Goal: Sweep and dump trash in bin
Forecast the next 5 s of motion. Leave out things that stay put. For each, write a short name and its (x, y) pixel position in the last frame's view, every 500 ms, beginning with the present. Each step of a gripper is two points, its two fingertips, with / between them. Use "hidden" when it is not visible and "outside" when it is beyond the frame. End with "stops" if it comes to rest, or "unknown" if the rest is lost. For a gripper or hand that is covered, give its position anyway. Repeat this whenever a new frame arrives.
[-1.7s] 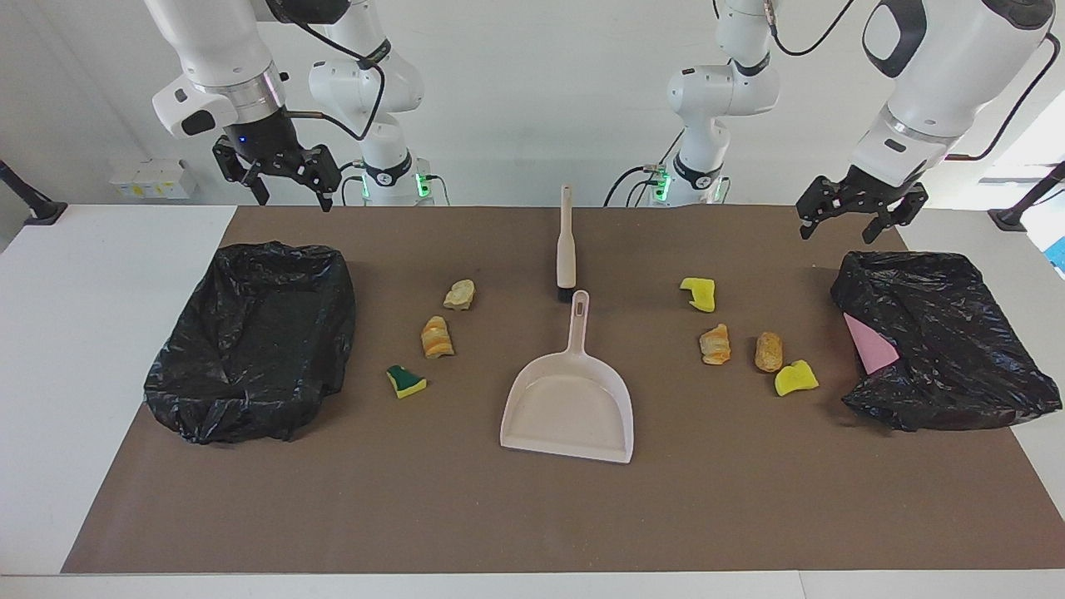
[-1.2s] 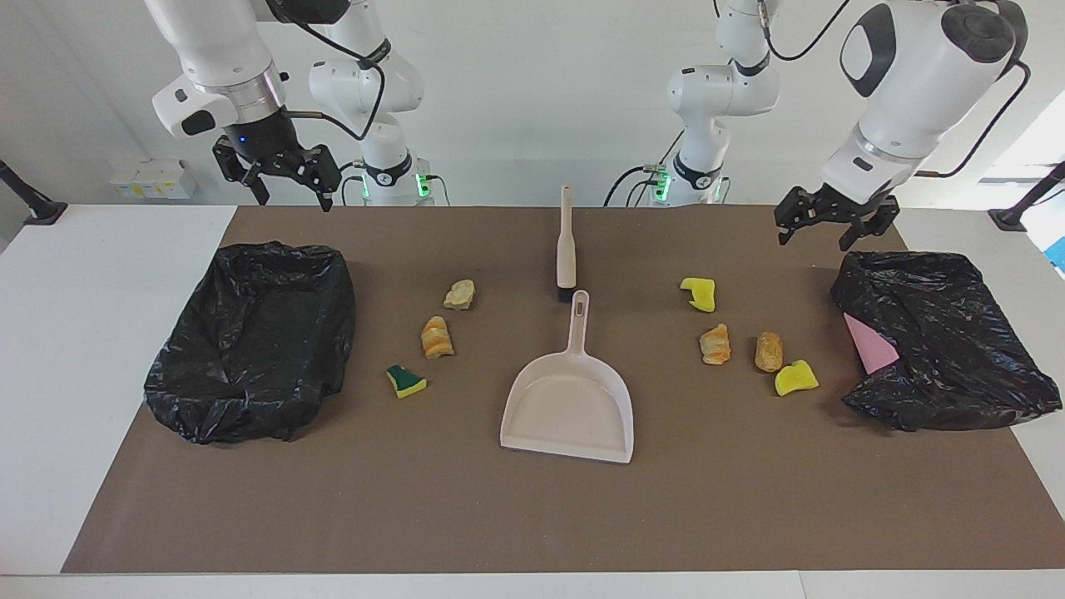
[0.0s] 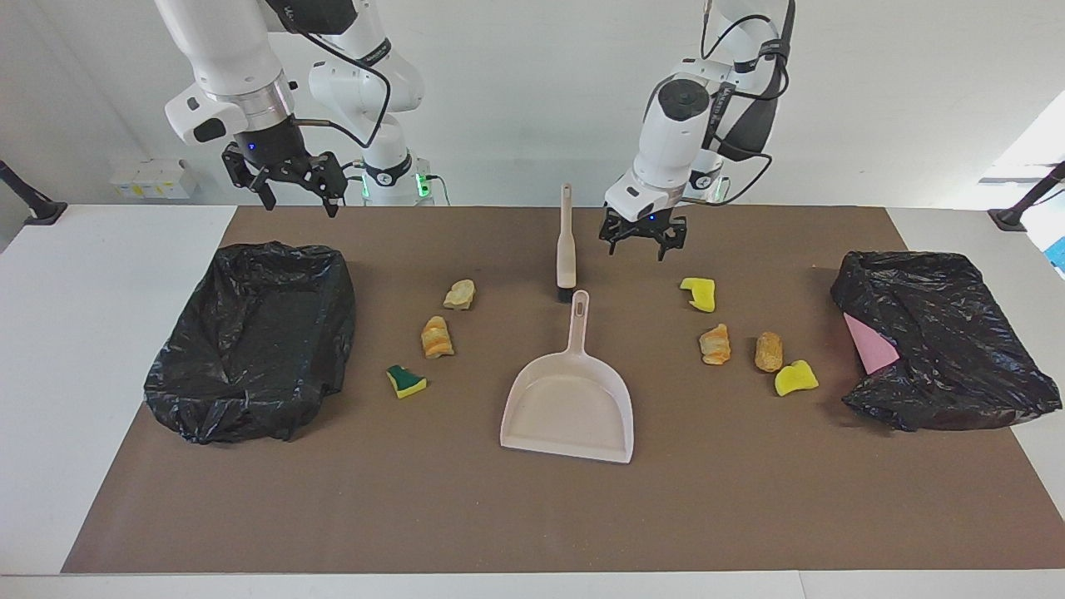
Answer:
beige dustpan: (567, 396) (567, 396) (567, 396) (567, 396) (567, 396) (566, 396) (552, 403) (556, 403) (578, 394) (580, 376) (571, 354)
beige hand brush: (566, 250) (566, 250) (566, 250) hidden (606, 255) (635, 271) (696, 293) (772, 322) (822, 341) (810, 347) (748, 348)
yellow sponge piece: (795, 378) (795, 378) (795, 378) (795, 378) (795, 378) (795, 378) (795, 378) (795, 378) (795, 378) (780, 379) (726, 378)
golden pastry piece: (716, 344) (716, 344) (716, 344) (716, 344) (716, 344) (716, 344) (716, 344) (716, 344) (716, 344) (716, 344) (686, 341)
brown bread roll: (769, 351) (769, 351) (769, 351) (769, 351) (769, 351) (769, 351) (769, 351) (769, 351) (769, 351) (763, 350) (718, 348)
robot's left gripper: (614, 253)/(659, 258) (549, 229)/(589, 233) (540, 216)/(578, 220) (556, 221)/(572, 222) (578, 229)/(588, 229) (618, 241)/(629, 241) (673, 256)/(684, 255) (753, 283)/(765, 282) (804, 302)/(815, 301) (788, 311)/(800, 310) (730, 313)/(742, 312)
robot's right gripper: (274, 207)/(332, 213) (336, 251)/(392, 255) (461, 292)/(511, 297) (541, 319)/(586, 328) (555, 332)/(600, 339) (562, 338)/(589, 342) (553, 348)/(569, 351) (544, 340)/(560, 341) (535, 344)/(548, 339) (530, 348)/(537, 337) (516, 343)/(517, 330)

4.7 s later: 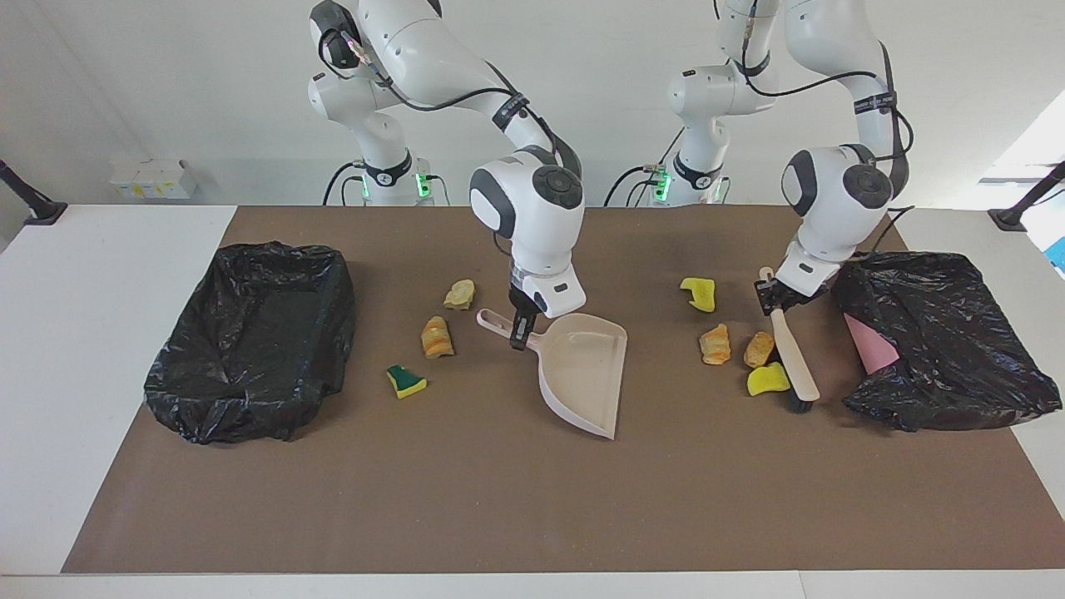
beige dustpan: (574, 366) (568, 343) (569, 336) (570, 336) (571, 336) (574, 334) (576, 333) (576, 333) (576, 333) (577, 333) (567, 336)
beige hand brush: (790, 349) (712, 346) (621, 324) (635, 306) (683, 278) (693, 272) (694, 270) (640, 290) (611, 291) (651, 307) (659, 310)
notched yellow sponge: (699, 293) (699, 293) (699, 293) (699, 293) (698, 294) (695, 297) (685, 306) (628, 331) (601, 338) (615, 345) (611, 352)
yellow sponge piece: (767, 379) (692, 378) (597, 355) (579, 356) (576, 356) (579, 354) (581, 353) (581, 353) (577, 349) (583, 352) (573, 358)
golden pastry piece: (716, 344) (662, 338) (579, 314) (569, 313) stops
brown bread roll: (759, 349) (684, 346) (597, 324) (584, 327) (583, 328) (585, 327) (587, 326) (587, 325) (581, 321) stops
robot's left gripper: (765, 313)/(777, 312) (691, 310)/(701, 309) (609, 286)/(620, 286) (606, 272)/(617, 271) (666, 235)/(676, 231) (676, 214)/(684, 208) (661, 243)/(670, 238) (625, 256)/(635, 255) (599, 256)/(610, 257) (637, 271)/(647, 271) (643, 273)/(654, 272)

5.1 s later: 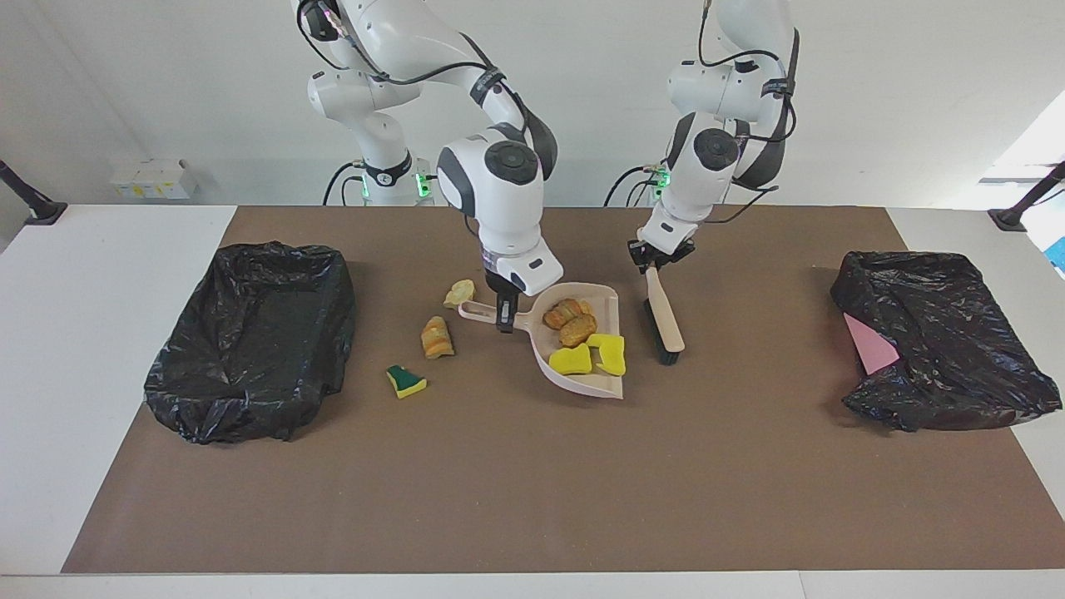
beige dustpan: (564, 336) (476, 307) (376, 290) (259, 285) (219, 287) (212, 291) (216, 277) (201, 261) (198, 248) (193, 238) (210, 222)
beige hand brush: (659, 310) (622, 283) (595, 260) stops
notched yellow sponge: (609, 353) (521, 323) (422, 303) (304, 296) (264, 300) (265, 313) (291, 320) (282, 326) stops
yellow sponge piece: (571, 359) (481, 332) (380, 313) (262, 308) (223, 308) (220, 316) (244, 306) (232, 292) (246, 286) (255, 297) (246, 311)
golden pastry piece: (564, 313) (478, 282) (382, 266) (269, 265) (230, 265) (234, 270) (286, 274) stops
brown bread roll: (577, 329) (493, 298) (395, 280) (281, 276) (241, 277) (245, 285) (296, 291) (301, 298) stops
robot's left gripper: (642, 272)/(653, 271) (601, 247)/(611, 246) (577, 230)/(587, 229) (592, 257)/(623, 251) (661, 284)/(701, 278) (733, 296)/(778, 292) (779, 284)/(829, 280) (796, 259)/(848, 257) (797, 261)/(850, 259) (798, 258)/(852, 257) (796, 250)/(851, 249)
robot's right gripper: (507, 332)/(509, 319) (414, 301)/(417, 287) (310, 286)/(314, 272) (185, 287)/(190, 274) (143, 281)/(148, 268) (141, 277)/(146, 263) (155, 255)/(160, 242) (127, 229)/(132, 216) (136, 212)/(141, 199) (135, 199)/(140, 185) (146, 166)/(154, 153)

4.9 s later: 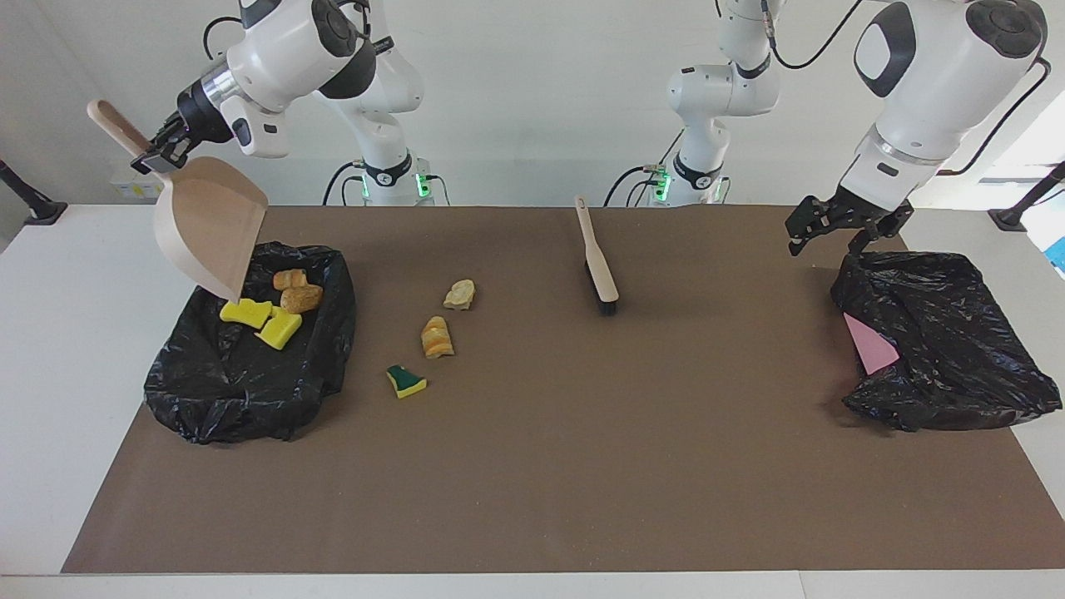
beige dustpan: (201, 218) (281, 259) (394, 306) (501, 361) (576, 386) (607, 391) stops
robot's left gripper: (797, 251)/(852, 250) (796, 247)/(851, 248) (801, 248)/(858, 250) (801, 247)/(858, 251) (800, 247)/(857, 252) (800, 247)/(857, 253) (799, 247)/(856, 253) (796, 248)/(853, 255) (771, 270)/(828, 279) (684, 307)/(736, 318) (604, 320)/(651, 328)
robot's right gripper: (139, 167)/(146, 154) (208, 207)/(219, 196) (339, 248)/(354, 240) (464, 297)/(481, 293) (557, 327)/(573, 325) (589, 334)/(604, 334) (593, 336)/(608, 336) (587, 328)/(621, 328) (578, 258)/(618, 257) (575, 215)/(611, 212) (573, 220)/(604, 216)

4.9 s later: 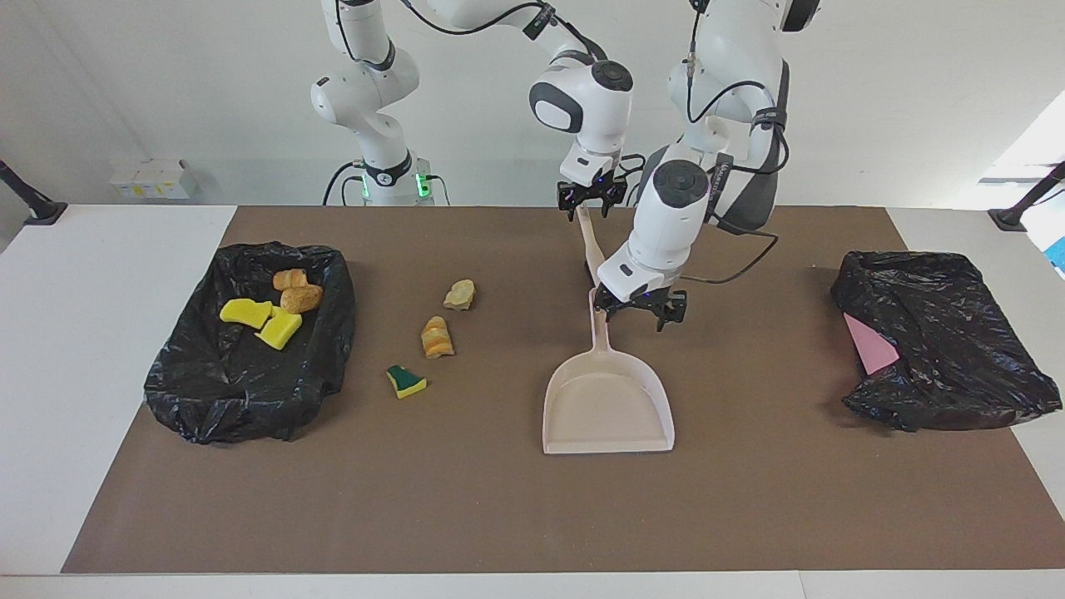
beige dustpan: (607, 391) (607, 391) (607, 393) (652, 383) (707, 369) (711, 357) (667, 347) (619, 323) (602, 319) stops
beige hand brush: (597, 263) (597, 263) (597, 263) (569, 262) (535, 260) (479, 263) (441, 266) (447, 265) (473, 281) (522, 276) (548, 270)
pale bread chunk: (459, 295) (459, 295) (459, 295) (459, 295) (459, 295) (459, 295) (459, 295) (460, 295) (479, 307) (535, 302) (564, 302)
robot's left gripper: (609, 320)/(657, 328) (582, 328)/(623, 332) (600, 334)/(615, 335) (663, 328)/(680, 331) (732, 297)/(748, 304) (756, 297)/(770, 308) (722, 303)/(732, 315) (674, 293)/(678, 306) (652, 291)/(656, 303) (651, 294)/(655, 306) (659, 301)/(663, 313)
robot's right gripper: (573, 219)/(604, 216) (572, 222)/(600, 219) (572, 223)/(594, 221) (578, 221)/(589, 220) (543, 214)/(555, 215) (493, 217)/(504, 221) (465, 221)/(475, 226) (475, 223)/(484, 228) (498, 240)/(508, 245) (540, 232)/(550, 235) (550, 225)/(562, 225)

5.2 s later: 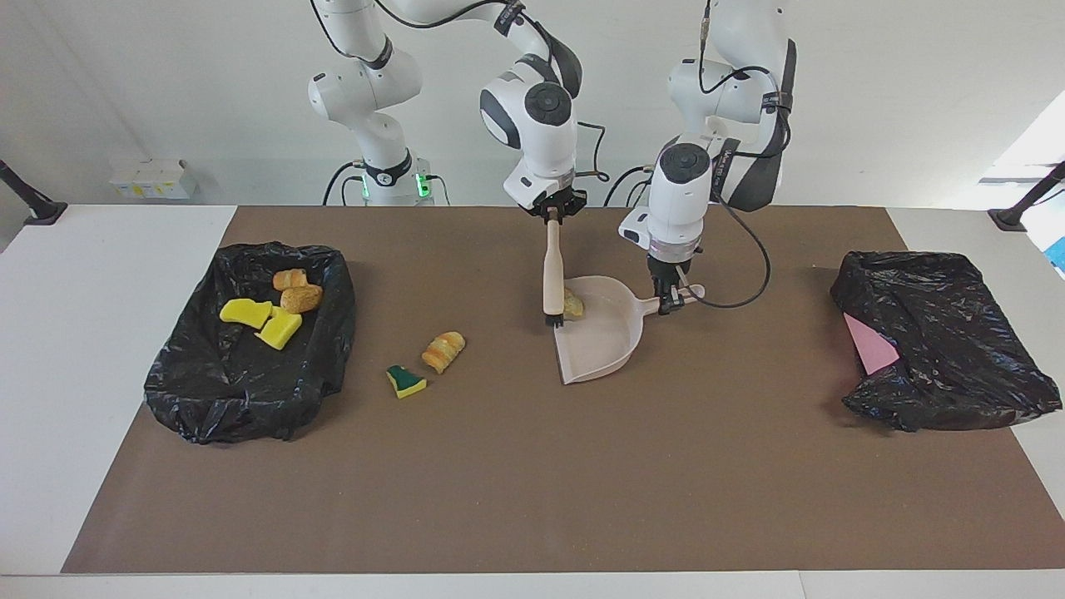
beige dustpan: (607, 326) (609, 329) (608, 331) (601, 331) (595, 328) (590, 319) (587, 318) (592, 323) (633, 335) (687, 338) (757, 331)
beige hand brush: (553, 270) (507, 295) (416, 334) (376, 346) (389, 345) (455, 331) (525, 307) (553, 287) (549, 268) (571, 235) (571, 226)
pale bread chunk: (567, 304) (569, 307) (568, 309) (559, 312) (554, 311) (550, 302) (556, 299) (599, 296) (640, 307) (695, 308) (762, 299)
striped croissant piece: (443, 351) (443, 351) (443, 351) (443, 351) (443, 351) (479, 332) (541, 312) (578, 305) (616, 317) (667, 318) (732, 310)
green and yellow sponge: (406, 381) (406, 381) (406, 381) (406, 381) (415, 381) (480, 366) (554, 344) (597, 330) (638, 343) (692, 347) (761, 339)
robot's left gripper: (660, 302)/(664, 313) (665, 304)/(669, 315) (663, 303)/(668, 314) (654, 300)/(660, 311) (646, 295)/(653, 306) (641, 283)/(648, 294) (637, 283)/(644, 294) (639, 290)/(646, 301) (691, 306)/(697, 318) (751, 309)/(759, 321) (831, 300)/(841, 313)
robot's right gripper: (547, 222)/(559, 222) (501, 246)/(513, 247) (408, 283)/(420, 284) (374, 290)/(387, 292) (381, 289)/(393, 290) (446, 282)/(458, 281) (514, 259)/(525, 257) (540, 244)/(551, 243) (543, 220)/(555, 221) (565, 192)/(575, 192) (563, 187)/(573, 187)

